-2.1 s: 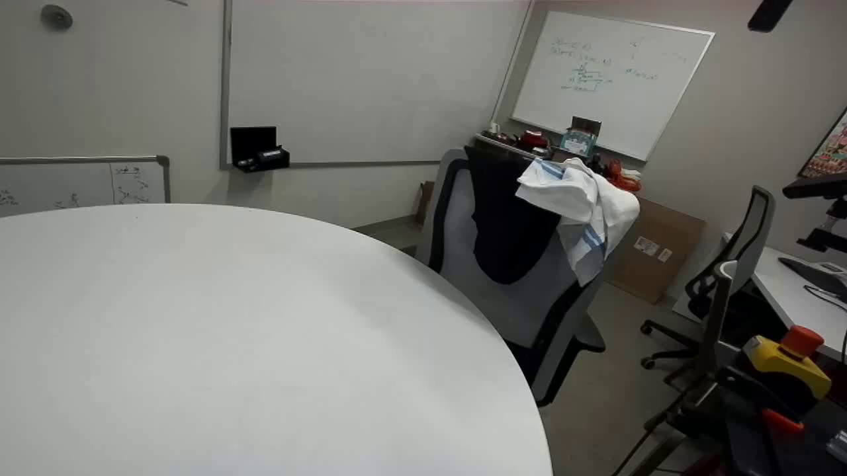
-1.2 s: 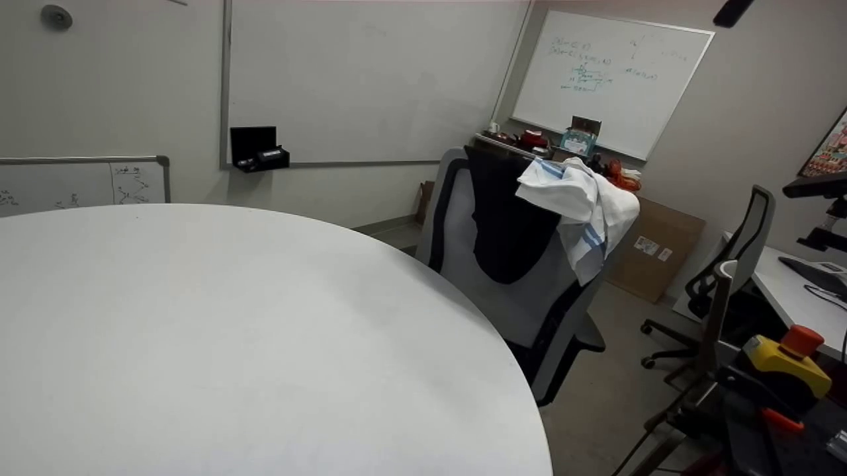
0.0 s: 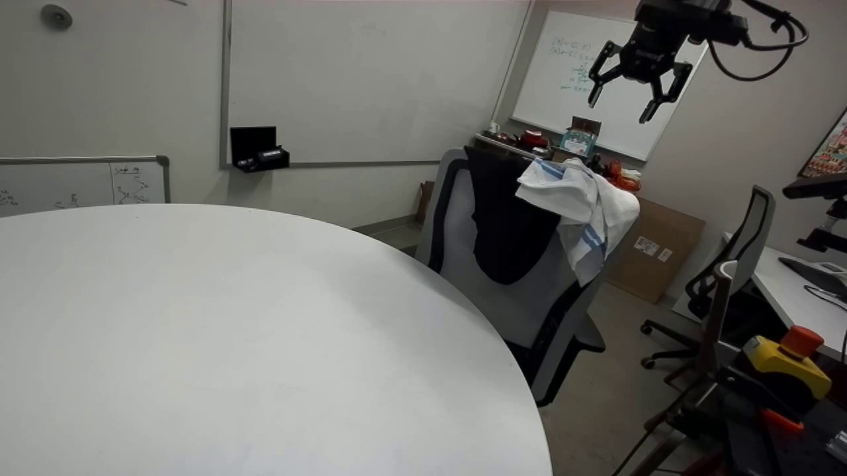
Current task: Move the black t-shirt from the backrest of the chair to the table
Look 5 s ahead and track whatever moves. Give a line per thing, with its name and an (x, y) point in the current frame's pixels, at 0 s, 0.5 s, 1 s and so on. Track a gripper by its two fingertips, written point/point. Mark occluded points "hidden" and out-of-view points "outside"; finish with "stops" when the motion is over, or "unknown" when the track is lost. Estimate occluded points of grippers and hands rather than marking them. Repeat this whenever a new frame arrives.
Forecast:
white towel with blue stripes: (584, 210) (584, 210) (584, 210) (584, 210) (584, 210) (580, 207) (566, 177) (544, 125) (548, 114) (513, 206) (471, 314)
gripper: (640, 122)/(593, 108) (601, 145)/(559, 128) (585, 163)/(545, 146) (582, 175)/(542, 158) (573, 181)/(548, 171) (562, 178)/(560, 177) (560, 133)/(559, 132) (562, 60)/(560, 59) (567, 17)/(565, 16) (553, 56)/(551, 55) (569, 124)/(554, 109)

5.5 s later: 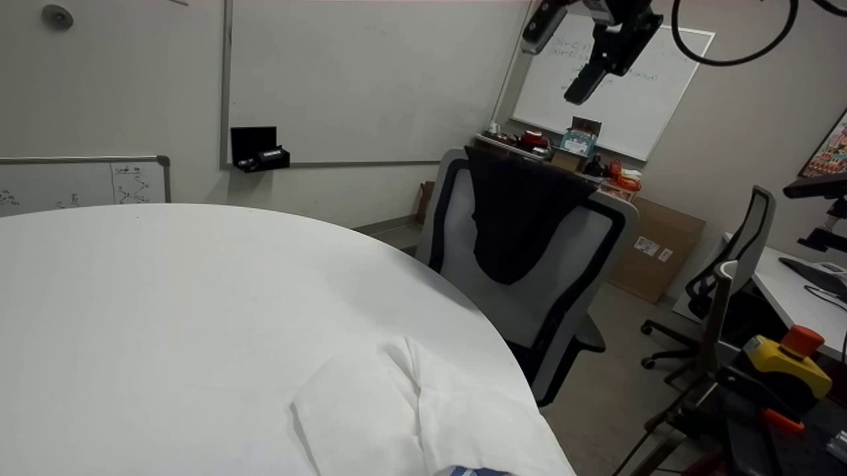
black t-shirt: (521, 210) (521, 210) (521, 210) (521, 210) (521, 210) (521, 210) (521, 210) (521, 208) (519, 198) (514, 164) (509, 104)
gripper: (567, 101)/(527, 56) (568, 62)/(525, 21) (576, 92)/(534, 66) (575, 132)/(534, 114) (567, 157)/(527, 140) (560, 171)/(519, 156) (558, 175)/(522, 163) (547, 171)/(533, 167) (542, 166)/(537, 165) (537, 120)/(533, 117) (533, 31)/(529, 28)

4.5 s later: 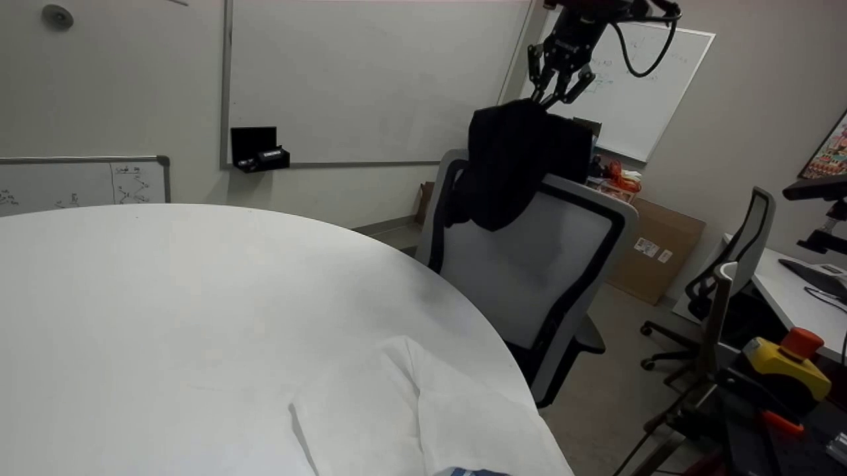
black t-shirt: (513, 161) (508, 100) (476, 75) (445, 80) (435, 102) (416, 152) (386, 216) (357, 280) (347, 301) stops
gripper: (537, 115)/(532, 112) (533, 25)/(528, 21) outside outside outside (456, 47)/(451, 41) (440, 102)/(434, 97) (450, 109)/(421, 82) (480, 80)/(437, 41) (486, 80)/(442, 43) (471, 176)/(418, 149)

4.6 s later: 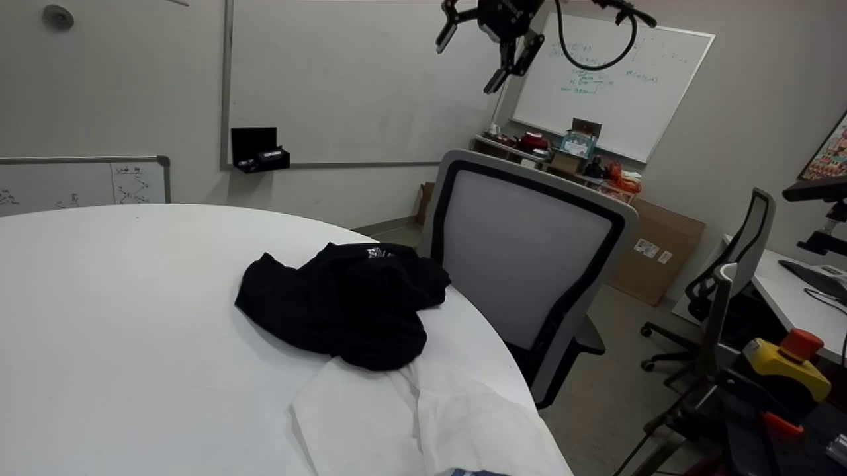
white towel with blue stripes: (426, 430) (426, 430) (426, 430) (426, 430) (426, 430) (426, 430) (426, 430) (426, 430) (426, 430) (422, 428) (411, 406)
gripper: (485, 93)/(440, 57) (472, 196)/(418, 174) (511, 266)/(470, 274) (506, 312)/(492, 353) (498, 346)/(515, 403) (502, 388)/(535, 457) (493, 417)/outside (495, 443)/outside (498, 464)/(500, 467) (485, 459)/(485, 461) (427, 328)/(427, 329)

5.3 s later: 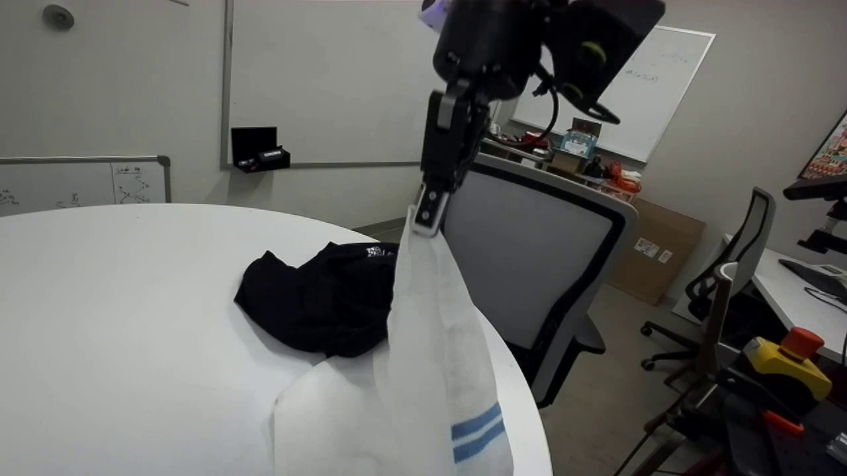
white towel with blue stripes: (404, 389) (380, 291) (417, 155) (465, 152) (486, 147) (513, 177) (530, 182) (541, 178) (541, 184) (533, 202) (529, 210)
gripper: (423, 238)/(423, 238) (436, 43)/(435, 41) outside outside outside (563, 25)/(562, 23) (579, 51)/(578, 50) (602, 52)/(601, 51) (587, 81)/(586, 80) (574, 112)/(555, 97) (570, 112)/(538, 88)

